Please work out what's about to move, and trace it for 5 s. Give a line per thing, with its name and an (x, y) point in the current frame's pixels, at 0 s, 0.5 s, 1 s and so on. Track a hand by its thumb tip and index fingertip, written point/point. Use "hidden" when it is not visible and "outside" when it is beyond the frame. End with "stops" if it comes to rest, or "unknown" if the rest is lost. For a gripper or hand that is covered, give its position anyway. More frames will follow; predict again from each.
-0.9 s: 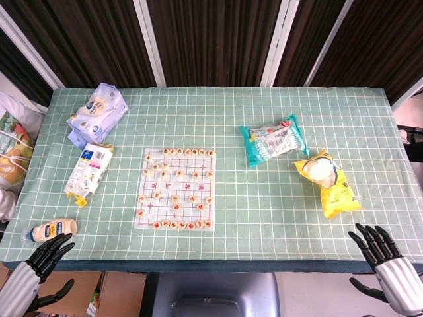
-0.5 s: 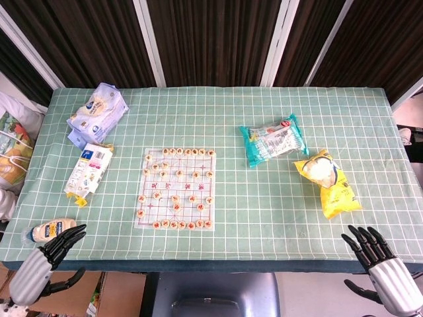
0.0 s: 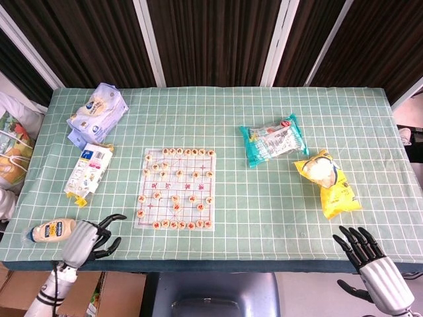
round wooden Chinese chess piece with red character: (140, 213) (140, 213) (140, 213) (140, 213) (140, 213) (140, 213) (140, 213) (144, 214) (148, 215) stops
left robot hand: (120, 238)/(126, 217) (135, 227)/(139, 213) (137, 221)/(140, 208) (141, 221)/(143, 208) (140, 220)/(143, 207) (140, 219)/(142, 208) (140, 219)/(142, 209) (144, 219)/(145, 210) (147, 220)/(149, 210) (149, 220)/(152, 208) (142, 222)/(147, 204)
right robot hand: (338, 281)/(333, 235) (342, 282)/(338, 235) (346, 283)/(342, 236) (344, 283)/(342, 236) (344, 283)/(341, 237) (344, 284)/(340, 238) stops

